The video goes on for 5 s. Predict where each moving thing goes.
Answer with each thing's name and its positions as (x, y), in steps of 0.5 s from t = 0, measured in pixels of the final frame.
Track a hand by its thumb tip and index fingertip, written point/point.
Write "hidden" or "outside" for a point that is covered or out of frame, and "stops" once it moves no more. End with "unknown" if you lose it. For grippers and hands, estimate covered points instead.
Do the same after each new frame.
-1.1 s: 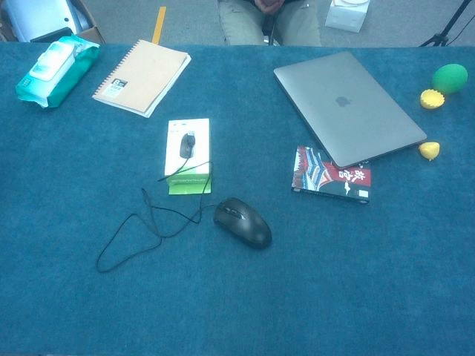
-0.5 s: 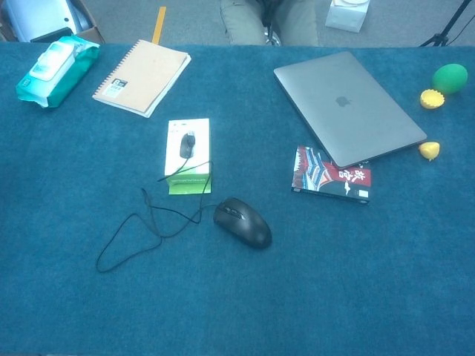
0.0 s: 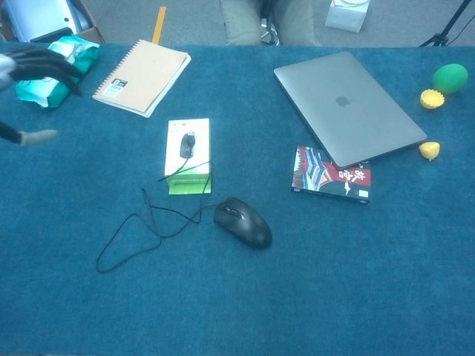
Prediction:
USB plug of the black mouse cable: (191, 139) (191, 139) (191, 139) (191, 139) (191, 139) (191, 139) (191, 139) (191, 139) (188, 141) (183, 143) (178, 145)
silver robot hand: (58, 133)/(79, 93) (117, 154)/(144, 131) (137, 146)/(166, 127) (154, 137)/(186, 121) (174, 139)/(208, 124) (177, 138)/(206, 128) (173, 143)/(195, 136) (175, 145)/(194, 139) (176, 145)/(193, 140) (176, 145)/(185, 142) (174, 146)/(179, 143)
human hand on the left: outside outside outside outside outside outside outside outside (277, 9)/(279, 17) (279, 24)/(280, 36) (281, 31)/(279, 42)
human hand on the right: outside outside outside outside outside outside outside outside (280, 6)/(273, 15) (278, 21)/(276, 33) (278, 31)/(280, 43)

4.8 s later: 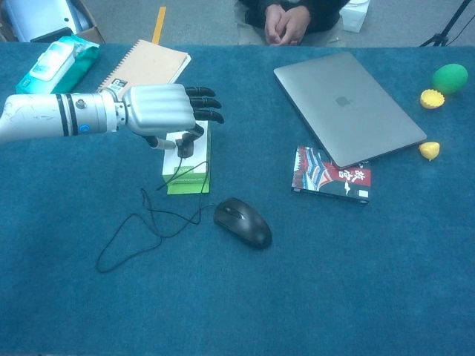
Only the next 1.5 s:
USB plug of the black mouse cable: (180, 145) (175, 145) (170, 138) (163, 125)
silver robot hand: (175, 145)/(182, 142) (171, 147)/(174, 145) (167, 143)/(170, 139) (160, 131)/(163, 125)
human hand on the left: (281, 31)/(279, 42) (281, 30)/(279, 42) (281, 21)/(282, 35) (281, 9)/(282, 22)
human hand on the right: (278, 32)/(281, 43) (278, 30)/(279, 42) (280, 16)/(273, 30) (281, 5)/(273, 17)

